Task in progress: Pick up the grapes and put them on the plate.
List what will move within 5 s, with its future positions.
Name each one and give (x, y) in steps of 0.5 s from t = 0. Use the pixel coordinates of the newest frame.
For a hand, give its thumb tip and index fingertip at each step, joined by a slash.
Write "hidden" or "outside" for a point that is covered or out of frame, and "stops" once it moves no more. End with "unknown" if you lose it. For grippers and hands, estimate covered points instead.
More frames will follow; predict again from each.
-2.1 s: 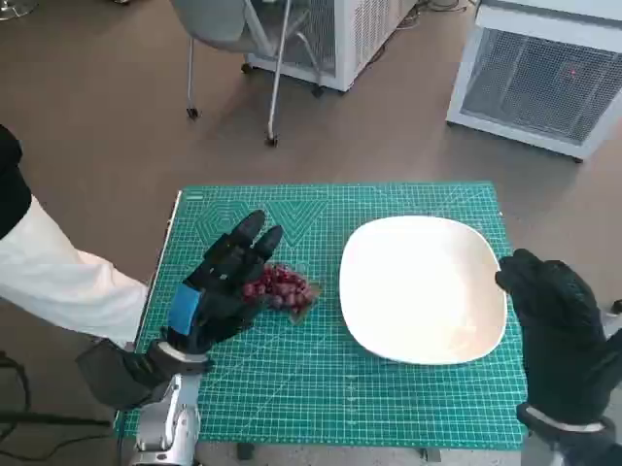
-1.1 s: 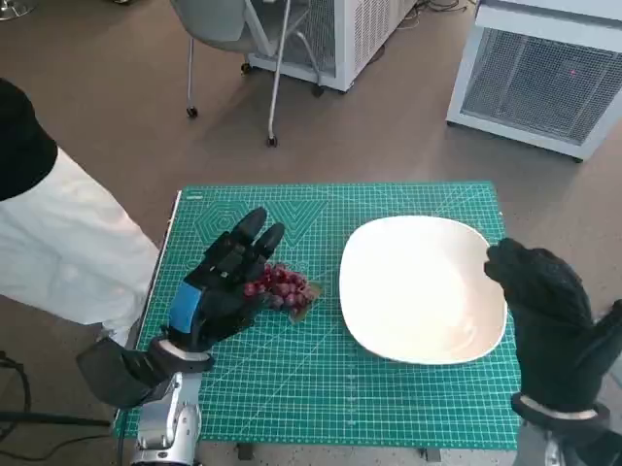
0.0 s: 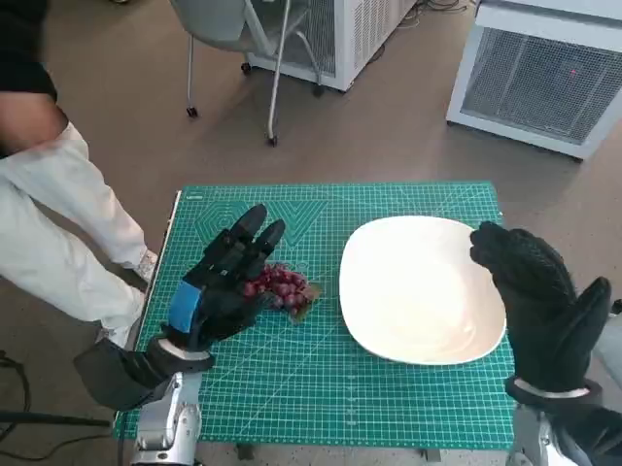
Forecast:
left robot hand: (270, 296)/(282, 222) (269, 297)/(261, 210) (275, 304)/(286, 215) (271, 319)/(294, 234) (274, 322)/(295, 246) (270, 315)/(291, 249) (273, 313)/(293, 253) (274, 310)/(292, 251) (274, 308)/(292, 257) (274, 306)/(292, 262) (271, 304)/(291, 263)
right robot hand: (604, 281)/(518, 232) (606, 280)/(521, 231) (603, 281)/(517, 232) (604, 279)/(518, 231) (607, 281)/(522, 232) (616, 284)/(532, 234) (616, 285)/(531, 236) (617, 287)/(532, 238) stops

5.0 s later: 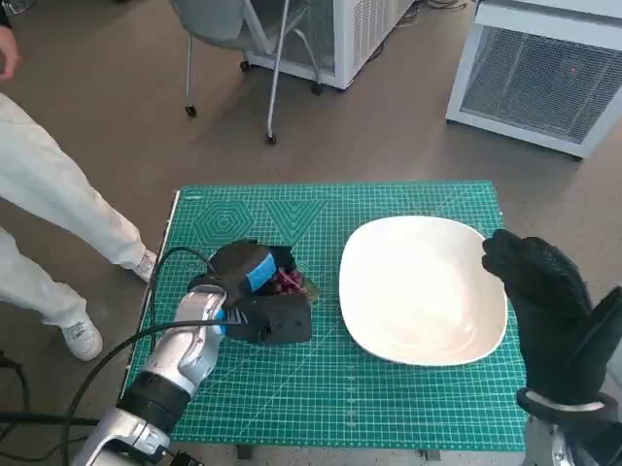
bunch of red grapes: (270, 288) (269, 290) (270, 277) (272, 260) (275, 247) (283, 249) (359, 250) (388, 256) (397, 262) (410, 270) (423, 287)
left robot hand: (271, 304)/(291, 263) (271, 304)/(290, 266) (271, 288)/(290, 250) (270, 268)/(290, 230) (270, 253)/(291, 214) (277, 256)/(299, 218) (352, 253)/(378, 219) (384, 254)/(415, 227) (393, 259)/(424, 233) (402, 268)/(435, 243) (410, 277)/(446, 238)
right robot hand: (620, 288)/(534, 240) (620, 288)/(534, 240) (620, 289)/(534, 240) (620, 289)/(534, 240) (620, 289)/(534, 239) (620, 289)/(535, 238) (620, 298)/(538, 243) (620, 312)/(549, 251) (620, 323)/(557, 258) (620, 330)/(556, 265) (620, 335)/(554, 269)

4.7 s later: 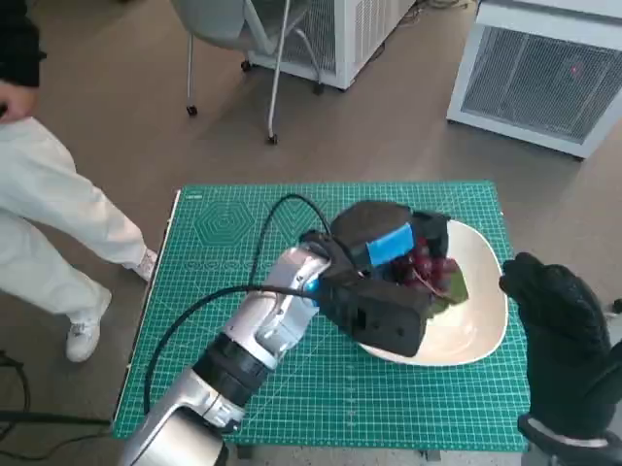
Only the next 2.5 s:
bunch of red grapes: (416, 275) (428, 295) (437, 310) stops
left robot hand: (406, 274)/(440, 248) (412, 279)/(450, 232) (414, 277)/(452, 211) (393, 251)/(420, 180) (345, 255)/(372, 189) (297, 259)/(324, 198)
right robot hand: (620, 333)/(555, 267) (620, 336)/(554, 270) (620, 333)/(550, 268) (617, 303)/(536, 247) (592, 276)/(516, 228) (567, 250)/(495, 209)

